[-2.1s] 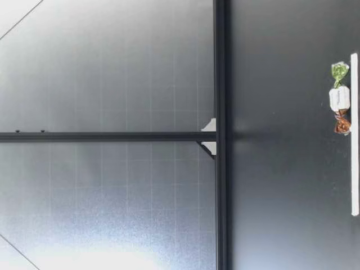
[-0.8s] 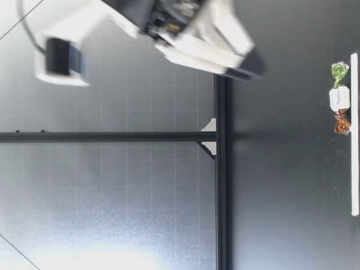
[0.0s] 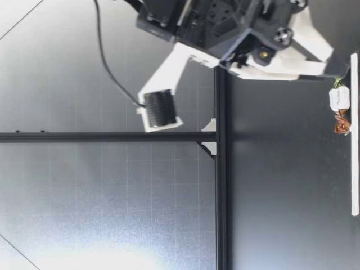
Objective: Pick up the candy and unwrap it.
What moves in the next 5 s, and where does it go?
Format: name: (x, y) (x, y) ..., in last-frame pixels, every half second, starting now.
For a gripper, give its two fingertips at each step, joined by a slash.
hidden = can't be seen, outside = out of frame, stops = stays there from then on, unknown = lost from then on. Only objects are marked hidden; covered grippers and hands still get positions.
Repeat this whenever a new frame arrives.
wrapped candy: (340, 98) (338, 98) (278, 101) (151, 126) (138, 140) (125, 153) (130, 152) (119, 147) (116, 148) (112, 150) (131, 152)
robot's left gripper: outside outside outside (104, 235)/(102, 252) (115, 194)/(116, 204) (118, 187)/(119, 191) (124, 193)/(124, 193) (118, 180)/(118, 180) (117, 182)/(117, 182) (113, 180)/(113, 180) (112, 186)/(112, 186)
robot's right gripper: (328, 66)/(300, 71) (329, 62)/(322, 63) (259, 69)/(258, 69) (145, 92)/(145, 92) (120, 118)/(120, 118) (120, 120)/(120, 120) (130, 111)/(130, 111) (115, 119)/(115, 119) (114, 108)/(114, 109) (107, 121)/(107, 121) (132, 109)/(130, 112)

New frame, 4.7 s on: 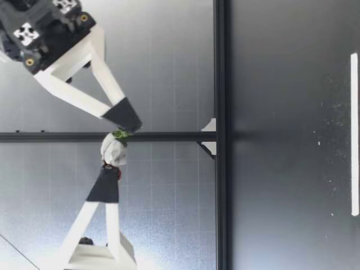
wrapped candy: (114, 150) (142, 154) (115, 151) (71, 132) (73, 130) (79, 136) (86, 145) (87, 145) (76, 140) (74, 141) (71, 152)
robot's left gripper: (111, 181)/(111, 181) (130, 189)/(130, 189) (101, 187)/(101, 187) (62, 173)/(62, 173) (65, 172)/(65, 172) (64, 172)/(64, 172) (64, 172)/(64, 172) (69, 179)/(70, 179) (59, 177)/(59, 177) (57, 176)/(57, 176) (52, 177)/(52, 177)
robot's right gripper: (115, 119)/(115, 119) (125, 102)/(126, 105) (21, 101)/(58, 100) (1, 124)/(53, 129) outside/(54, 125) (16, 117)/(74, 128) (55, 128)/(63, 130) (59, 106)/(59, 106) (10, 111)/(71, 127) (8, 118)/(72, 136) (37, 124)/(46, 127)

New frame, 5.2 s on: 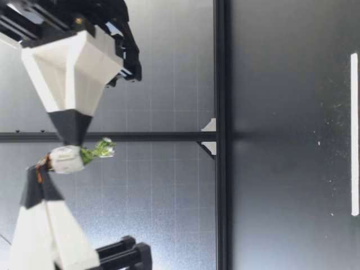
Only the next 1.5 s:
wrapped candy: (69, 159) (44, 157) (7, 143) (10, 145)
robot's left gripper: (44, 181)/(44, 181) (31, 194)/(31, 194) outside outside
robot's right gripper: (54, 127)/(56, 127) (5, 97)/(25, 106) outside/(15, 138) outside/(18, 143)

